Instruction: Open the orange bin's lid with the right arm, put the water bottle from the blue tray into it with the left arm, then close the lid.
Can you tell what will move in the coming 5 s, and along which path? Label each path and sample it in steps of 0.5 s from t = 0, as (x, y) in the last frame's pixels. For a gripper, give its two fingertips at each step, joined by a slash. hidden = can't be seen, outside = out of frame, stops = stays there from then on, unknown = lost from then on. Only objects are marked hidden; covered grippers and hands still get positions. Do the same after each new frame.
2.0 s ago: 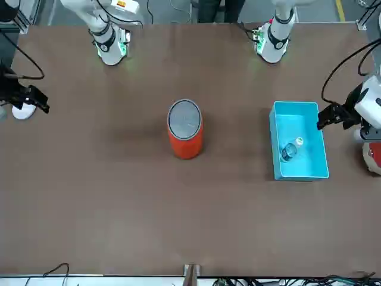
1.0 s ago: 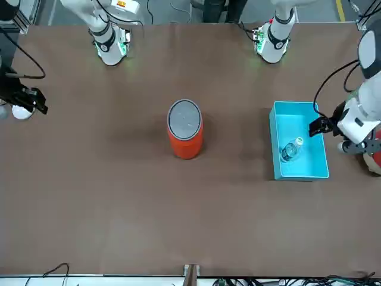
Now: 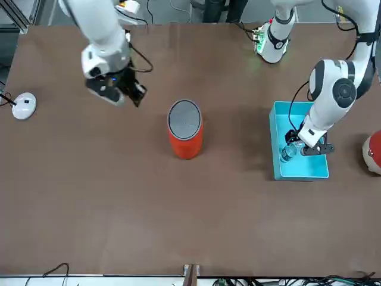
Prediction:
grey round bin lid: (185, 119) (185, 119) (185, 119) (185, 119) (184, 120) (183, 119) (179, 116) stops
clear water bottle: (292, 150) (292, 149) (292, 149) (301, 143) (306, 140) (298, 136) (288, 133) (238, 114) (207, 113) (193, 115) (190, 116)
left gripper: (136, 107)/(139, 105) (158, 113)/(161, 112) (180, 120)/(182, 118) (190, 125)/(192, 124) (190, 127)/(193, 125) (187, 123)/(189, 122) (171, 113)/(174, 111) (122, 123)/(127, 120) (121, 125)/(126, 121) (121, 125)/(126, 121) (124, 123)/(129, 120)
right gripper: (286, 142)/(291, 144) (290, 142)/(294, 145) (293, 142)/(298, 145) (304, 137)/(309, 140) (310, 133)/(314, 137) (302, 128)/(307, 133) (293, 123)/(298, 128) (239, 104)/(245, 107) (207, 102)/(213, 105) (192, 105)/(198, 107) (195, 109)/(201, 112)

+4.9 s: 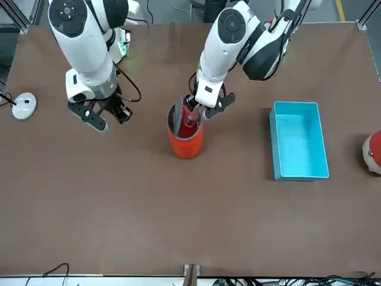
grey round bin lid: (177, 116) (178, 116) (178, 116) (179, 116) (180, 117) (183, 119) stops
left gripper: (121, 125)/(126, 121) (136, 119)/(141, 116) (151, 114)/(155, 112) (167, 113)/(171, 111) (184, 114)/(187, 113) (187, 120)/(190, 119) (189, 123)/(191, 121) (189, 123)/(191, 122) (189, 123)/(191, 122) (156, 121)/(159, 119) (102, 120)/(105, 117)
right gripper: (188, 107)/(193, 109) (224, 119)/(229, 122) (261, 130)/(265, 135) (287, 135)/(290, 140) (305, 134)/(308, 139) (305, 132)/(307, 136) (304, 129)/(307, 133) stops

